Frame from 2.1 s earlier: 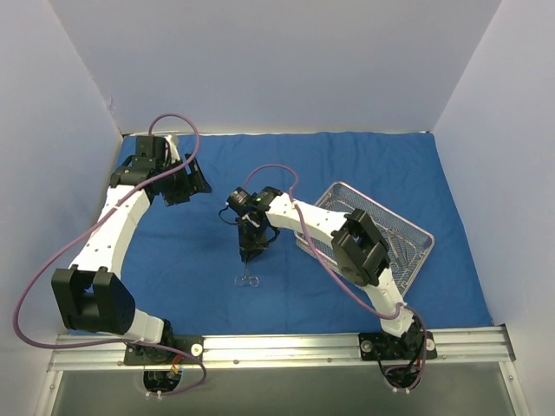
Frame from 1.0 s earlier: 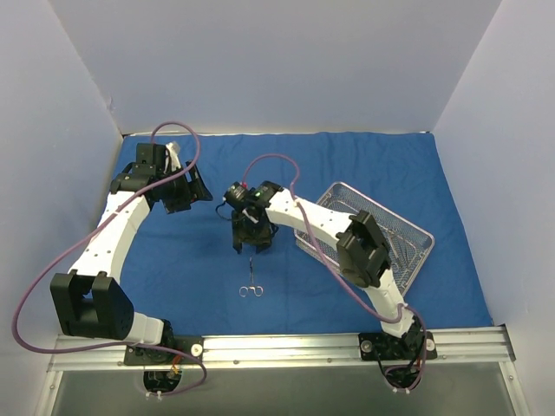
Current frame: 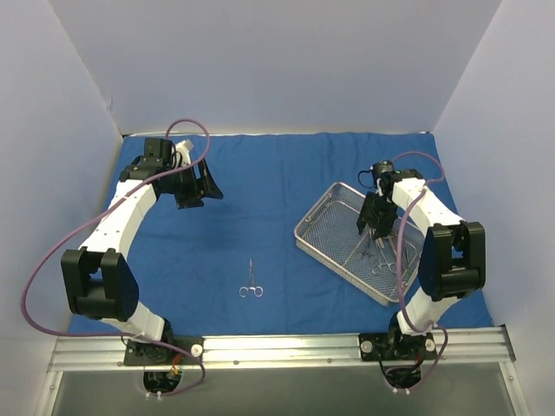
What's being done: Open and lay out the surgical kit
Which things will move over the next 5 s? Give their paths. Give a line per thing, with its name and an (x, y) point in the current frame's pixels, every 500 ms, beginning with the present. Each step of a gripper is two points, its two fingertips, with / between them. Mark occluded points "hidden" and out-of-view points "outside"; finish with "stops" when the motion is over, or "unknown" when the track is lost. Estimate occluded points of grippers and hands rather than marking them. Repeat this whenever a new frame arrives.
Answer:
small steel scissors: (369, 242) (369, 242) (367, 242) (357, 231) (326, 210) (281, 204) (265, 199) (265, 199) (255, 212) (239, 242) (248, 265)
left gripper: (223, 198)/(204, 205) (224, 198)/(205, 205) (224, 198)/(205, 206) (223, 198)/(204, 206) (227, 200)/(212, 207) (244, 205)/(238, 211) (255, 210)/(252, 213) (262, 215)/(260, 218) (253, 227)/(251, 229) (237, 254)/(234, 256) (244, 274)/(241, 276)
right gripper: (360, 233)/(375, 239) (358, 237)/(371, 242) (361, 240)/(368, 243) (356, 226)/(359, 227) (325, 201)/(328, 202) (280, 195)/(282, 197) (264, 191)/(266, 193) (264, 190)/(266, 192) (276, 190)/(279, 193) (297, 195)/(302, 198) (298, 207)/(304, 210)

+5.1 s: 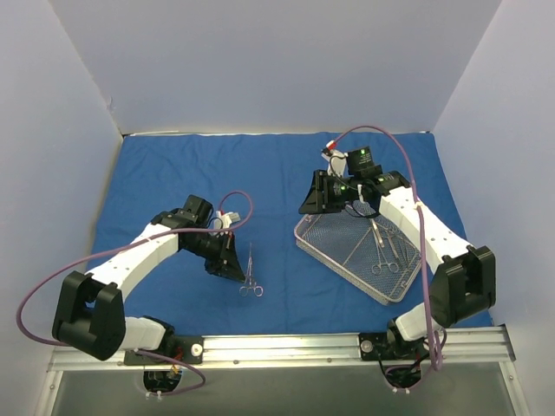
small steel scissors: (250, 271) (254, 269) (253, 274) (251, 280) stops
left gripper: (245, 279)/(243, 281) (252, 277)/(249, 278) (251, 279)/(248, 281) (248, 283)/(246, 285) (249, 284)/(247, 286) (249, 284)/(244, 289) (251, 272)/(237, 282) (256, 259)/(238, 265) (260, 266)/(245, 269) (255, 267)/(245, 269) (254, 269)/(250, 270)
right gripper: (298, 211)/(304, 213) (299, 215)/(306, 217) (300, 220)/(307, 222) (300, 221)/(307, 223) (300, 222)/(307, 224) (300, 222)/(307, 224) (300, 221)/(307, 223) (301, 218)/(309, 220) (307, 212)/(317, 214) (309, 214)/(319, 215) (311, 216)/(320, 218)

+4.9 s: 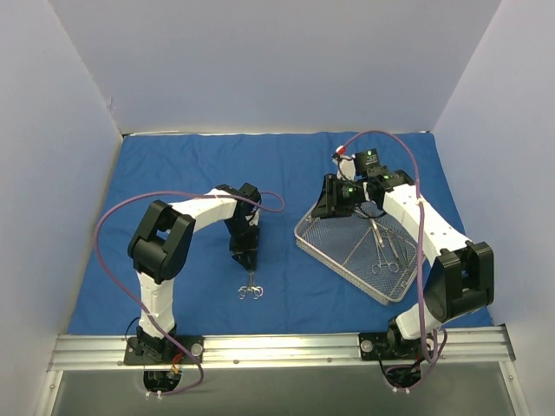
long ring-handled forceps: (382, 255) (382, 255) (382, 255) (382, 255) (379, 251) (372, 239) (366, 228) (295, 218) (242, 256) (220, 272) (219, 277)
left gripper: (254, 270)/(250, 270) (253, 269)/(250, 270) (257, 258)/(238, 259) (248, 219)/(228, 221) (233, 207)/(215, 212) (231, 206)/(214, 211) (230, 205)/(213, 211) (212, 204)/(192, 211) (200, 197)/(178, 207) stops
right gripper: (310, 216)/(320, 218) (311, 216)/(321, 218) (317, 211)/(328, 213) (360, 228)/(377, 233) (366, 233)/(381, 238) (366, 224)/(376, 227) (366, 215)/(370, 216) (295, 205)/(298, 206) (240, 243)/(243, 243) (218, 258)/(222, 258) (218, 263)/(221, 263)

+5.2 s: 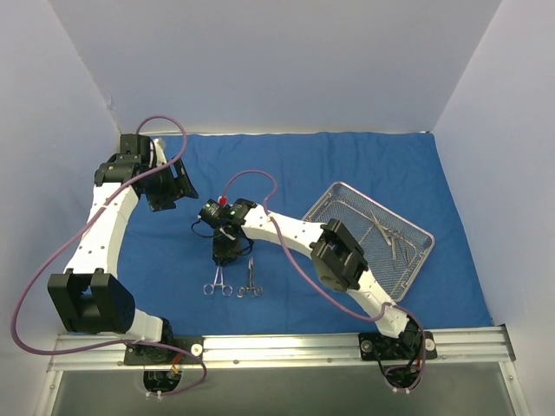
straight steel scissors: (393, 243) (393, 243) (393, 243) (393, 243) (393, 243) (393, 243) (393, 243) (387, 247) (372, 233) (322, 222) (271, 215)
left gripper: (199, 198)/(175, 208) (201, 198)/(178, 208) (207, 200)/(185, 209) (213, 201)/(192, 209) (218, 202)/(198, 209) (221, 200)/(201, 208) (220, 199)/(200, 206) (219, 196)/(199, 204) (223, 195)/(204, 204) (239, 195)/(225, 205) (257, 198)/(250, 210)
right gripper: (218, 264)/(221, 264) (240, 260)/(246, 262) (298, 244)/(309, 249) (355, 227)/(371, 237) (392, 226)/(410, 237) (391, 244)/(408, 254) (387, 250)/(403, 259) (384, 254)/(390, 256) (368, 236)/(371, 239) (324, 227)/(327, 230) (279, 224)/(283, 226)

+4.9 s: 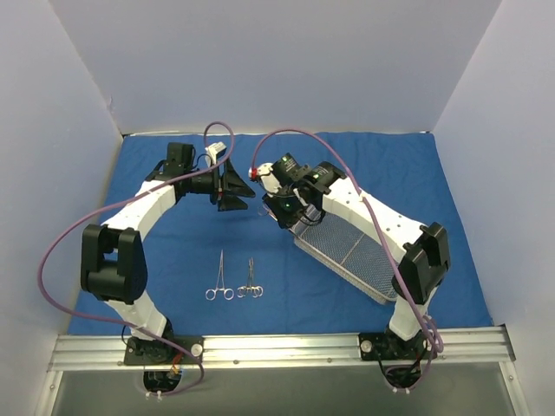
straight steel scissors: (271, 215) (270, 218) (268, 207) (260, 170) (251, 145) (251, 148) (253, 149) (254, 157) stops
left gripper: (255, 195)/(248, 207) (264, 208)/(259, 216) (259, 198)/(257, 202) (247, 162)/(246, 166) (241, 140)/(239, 144) (239, 142)/(238, 146) (239, 142)/(237, 146) (239, 152)/(237, 156) (243, 150)/(241, 154) stops
right gripper: (279, 224)/(283, 226) (279, 226)/(282, 229) (280, 211)/(291, 210) (272, 175)/(289, 181) (263, 151)/(273, 172) (272, 136)/(276, 160) (279, 140)/(286, 160) (276, 156)/(283, 166) (275, 157)/(281, 163) stops

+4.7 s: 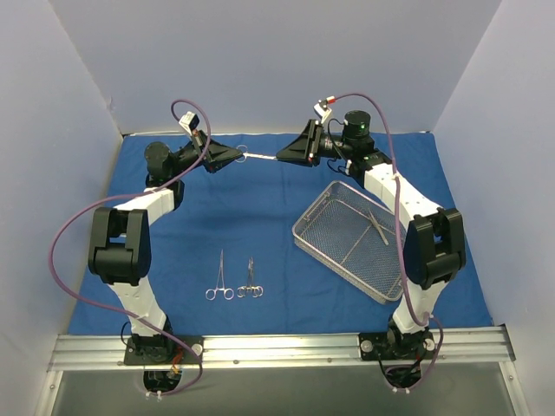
straight steel scissors: (257, 155) (259, 162) (271, 189) (278, 216) (272, 235) hidden (229, 230) (211, 241) (200, 252) (200, 258) (199, 252)
left gripper: (244, 153)/(242, 156) (243, 153)/(242, 163) (250, 173)/(244, 182) (258, 234)/(240, 242) (269, 231)/(267, 252) (271, 237)/(269, 248) (250, 232)/(247, 235) (216, 241)/(212, 241) (203, 252)/(199, 252) (202, 259)/(199, 259) (200, 253)/(197, 253)
right gripper: (276, 156)/(277, 159) (277, 162)/(279, 165) (289, 185)/(290, 188) (297, 209)/(299, 212) (289, 228)/(292, 231) (282, 229)/(285, 233) (280, 222)/(289, 227) (303, 209)/(318, 216) (315, 206)/(331, 215) (314, 214)/(331, 223) (314, 215)/(331, 224)

